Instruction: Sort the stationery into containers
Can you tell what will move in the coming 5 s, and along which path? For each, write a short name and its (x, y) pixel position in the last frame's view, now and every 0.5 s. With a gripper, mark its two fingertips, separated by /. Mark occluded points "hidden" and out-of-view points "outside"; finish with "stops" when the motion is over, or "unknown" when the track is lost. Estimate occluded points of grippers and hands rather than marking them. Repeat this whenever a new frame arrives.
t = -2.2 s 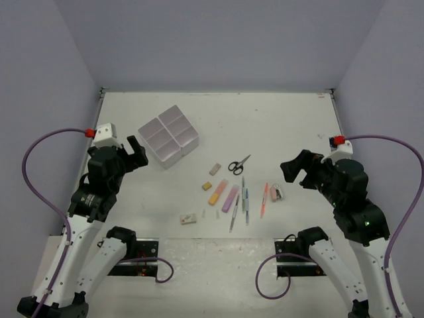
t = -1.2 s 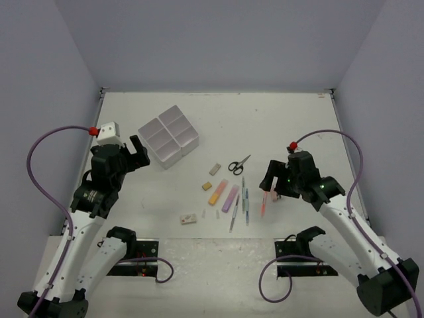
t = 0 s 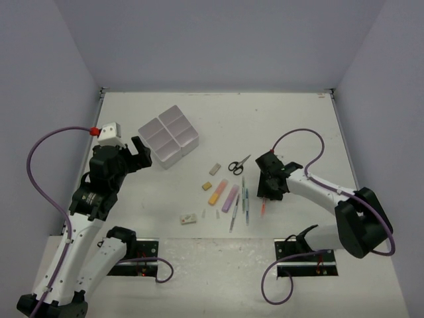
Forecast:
orange pen: (264, 200) (264, 199) (265, 193) (269, 185) (270, 186) (266, 187) (259, 189) (247, 192) (231, 197) stops
clear pen cap: (203, 213) (203, 213) (203, 213) (203, 213) (203, 213) hidden hidden hidden (219, 157) (224, 162) (226, 164)
robot's left gripper: (124, 154)/(148, 149) (124, 154)/(149, 149) (130, 156)/(154, 150) (188, 183)/(211, 185) (197, 206)/(209, 209) (200, 212)/(207, 213) (204, 212)/(205, 212) (211, 161)/(212, 161) (219, 156)/(219, 157) (224, 162)/(224, 162) (226, 164)/(227, 164)
robot's right gripper: (261, 197)/(270, 198) (264, 198)/(264, 198) (262, 185)/(262, 185) (271, 183)/(272, 183) (270, 184)/(271, 184) (270, 185)/(270, 185) (266, 186)/(266, 186) (236, 200)/(236, 200) (227, 199)/(227, 198) (228, 193)/(228, 193) (228, 192)/(228, 192)

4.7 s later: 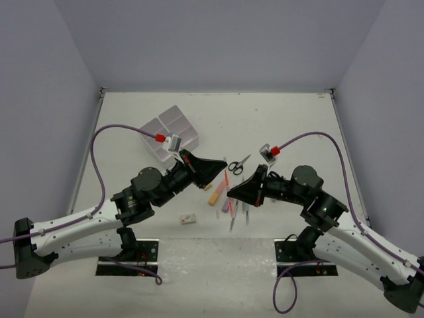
orange pen: (229, 193) (229, 194) (229, 195) (229, 195) (230, 194) (230, 191) (229, 184) (229, 180) (228, 181) (226, 180) (225, 182)
robot's left gripper: (225, 162)/(226, 162) (226, 164)/(227, 164) (223, 161)/(224, 162) (224, 162)/(225, 162) (225, 164)/(225, 164) (225, 164)/(226, 164) (227, 163)/(228, 164) (231, 166)/(232, 167) (230, 170)/(231, 170) (229, 165)/(232, 169) (220, 146)/(231, 156)
robot's right gripper: (228, 192)/(228, 192) (228, 192)/(228, 192) (229, 193)/(229, 193) (229, 193)/(229, 193) (229, 192)/(229, 192) (229, 189)/(230, 189) (229, 184)/(229, 184) (229, 180)/(229, 180) (222, 183)/(225, 177) (218, 181)/(218, 180) (216, 184)/(216, 183)

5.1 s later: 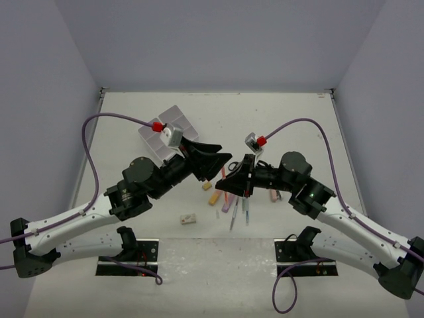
orange pen: (225, 182) (225, 183) (226, 183) (228, 181) (228, 178) (224, 178) (216, 172) hidden hidden hidden hidden
robot's left gripper: (221, 145)/(231, 153) (225, 149)/(230, 153) (227, 153)/(231, 157) (231, 157)/(232, 158) (233, 154)/(233, 154) (231, 155)/(231, 155) (224, 155)/(225, 156) (170, 108)/(171, 108) (151, 75)/(152, 75) (157, 85)/(158, 85) (158, 96)/(168, 95)
robot's right gripper: (216, 185)/(216, 184) (216, 187)/(217, 186) (217, 186)/(217, 185) (218, 185)/(219, 183) (221, 177)/(222, 176) (219, 178)/(220, 176) (212, 179)/(225, 164) (239, 183)/(255, 168) (242, 188)/(257, 173) (236, 191)/(251, 176) (235, 192)/(250, 177)

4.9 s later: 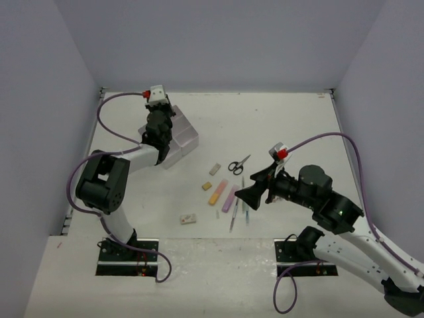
blue pen: (247, 206) (247, 206) (247, 206) (247, 206) (247, 206) (249, 206) (255, 197) (265, 191) (273, 190) stops
robot's left gripper: (159, 96)/(166, 95) (136, 81)/(159, 70) (125, 141)/(149, 132) (128, 163)/(152, 157) (129, 164)/(154, 159) (129, 163)/(153, 158) (133, 160)/(157, 155) (198, 182)/(218, 182) (213, 198)/(222, 198) (213, 207)/(221, 206) (213, 210)/(220, 210)
robot's right gripper: (235, 192)/(250, 177) (228, 184)/(247, 177) (244, 185)/(252, 185) (247, 198)/(253, 198) (246, 201)/(250, 201) (247, 204)/(250, 204) (252, 202)/(252, 202) (270, 182)/(270, 182) (275, 186)/(275, 186) stops

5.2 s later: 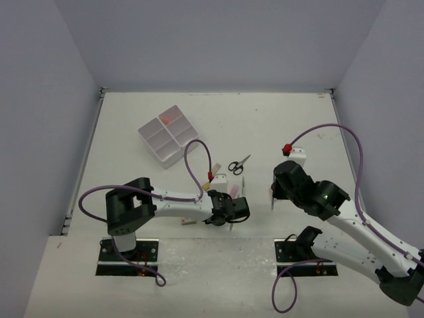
blue pen: (273, 190) (272, 189) (250, 199) (232, 203) (225, 200) (226, 198) (226, 197) stops
robot's left gripper: (213, 211)/(219, 211) (215, 211)/(216, 211) (213, 186)/(213, 186) (216, 161)/(217, 161) (220, 160)/(220, 160) (220, 164)/(220, 164) (219, 165)/(219, 165) (220, 165)/(220, 165) (222, 167)/(222, 167) stops
robot's right gripper: (274, 186)/(274, 186) (273, 186)/(273, 186) (249, 196)/(249, 196) (227, 198)/(227, 198) (223, 197)/(224, 197) (225, 194)/(225, 194) (225, 194)/(225, 194) (225, 195)/(225, 195) (225, 196)/(225, 195) (226, 195)/(227, 194) (225, 191)/(225, 191)

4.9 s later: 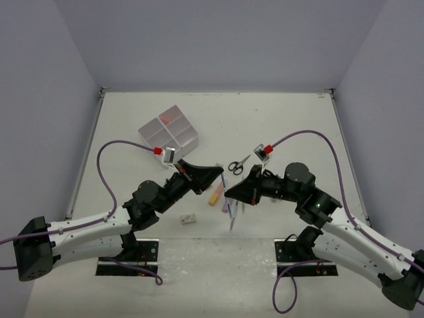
blue pen: (227, 196) (226, 190) (225, 184) (228, 185) (228, 183) (229, 183) (229, 183) (229, 180) (233, 184) (234, 183) (233, 181)
clear pen cap: (222, 168) (222, 167) (223, 163) (225, 165) (228, 163) (229, 163) (229, 163) hidden hidden hidden hidden
robot's left gripper: (222, 168)/(222, 168) (222, 166)/(222, 166) (224, 166)/(227, 168) (229, 170)/(230, 170) (228, 161)/(236, 173) (226, 144)/(237, 151) (235, 155)/(235, 155) (234, 153)/(234, 153) (235, 154)/(235, 154) (225, 155)/(234, 159) (235, 158)/(235, 158)
robot's right gripper: (225, 193)/(226, 192) (225, 186)/(225, 186) (225, 181)/(225, 181) (221, 184)/(223, 181) (218, 186)/(218, 185) (218, 188)/(218, 187) (218, 188)/(219, 187) (219, 183)/(220, 182) (219, 176)/(220, 175) stops

